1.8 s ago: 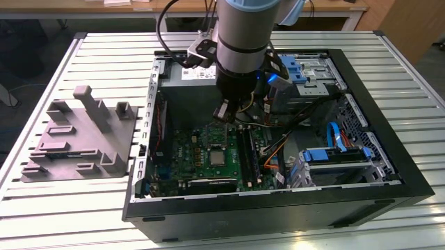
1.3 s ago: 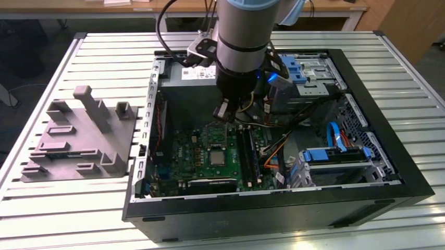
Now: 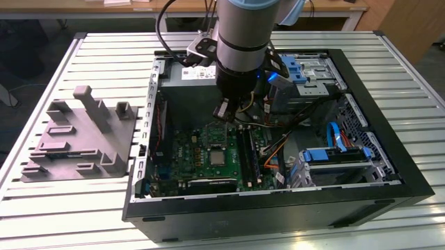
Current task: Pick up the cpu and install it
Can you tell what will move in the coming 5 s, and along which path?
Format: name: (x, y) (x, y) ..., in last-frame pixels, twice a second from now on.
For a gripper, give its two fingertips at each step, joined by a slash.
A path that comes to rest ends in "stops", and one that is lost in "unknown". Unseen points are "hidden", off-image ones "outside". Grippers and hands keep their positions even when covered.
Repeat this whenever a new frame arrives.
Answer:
gripper: (231, 121)/(231, 121) (230, 121)/(230, 121) (230, 121)/(230, 121) (230, 122)/(230, 122) (230, 123)/(230, 123) (230, 124)/(230, 124) (230, 125)/(230, 125) (230, 126)/(230, 126) (231, 127)/(230, 127) (231, 129)/(231, 129) (231, 131)/(231, 131)

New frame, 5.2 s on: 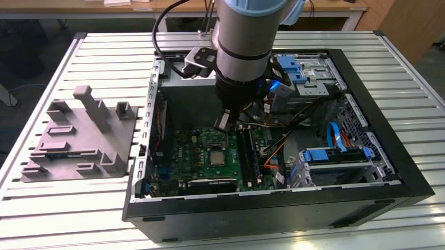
metal CPU socket retention bracket: (217, 140) (217, 148) (217, 157) stops

